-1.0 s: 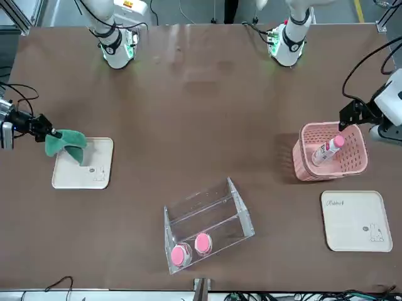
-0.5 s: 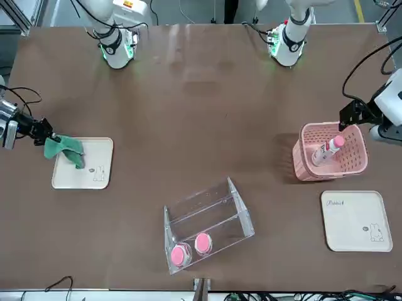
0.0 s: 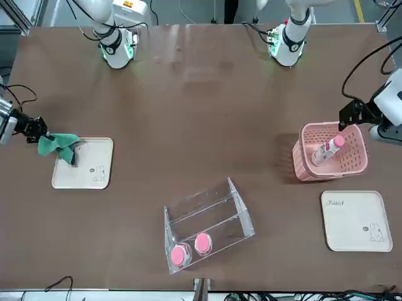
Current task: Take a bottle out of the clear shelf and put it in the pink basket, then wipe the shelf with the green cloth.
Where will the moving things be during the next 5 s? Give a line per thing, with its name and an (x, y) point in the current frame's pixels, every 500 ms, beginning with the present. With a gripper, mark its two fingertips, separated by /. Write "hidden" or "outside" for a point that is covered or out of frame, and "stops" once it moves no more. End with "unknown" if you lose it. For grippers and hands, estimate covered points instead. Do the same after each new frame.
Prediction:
green cloth: (59, 147) (58, 150) (61, 155) stops
left gripper: (54, 137)/(52, 140) (53, 145)/(51, 148) (56, 148)/(54, 151) (57, 148)/(48, 158) (43, 146)/(30, 163) (41, 151)/(25, 167) (53, 160)/(32, 173) (60, 149)/(35, 158) (60, 108)/(31, 112) (49, 102)/(20, 100) (46, 105)/(19, 99)

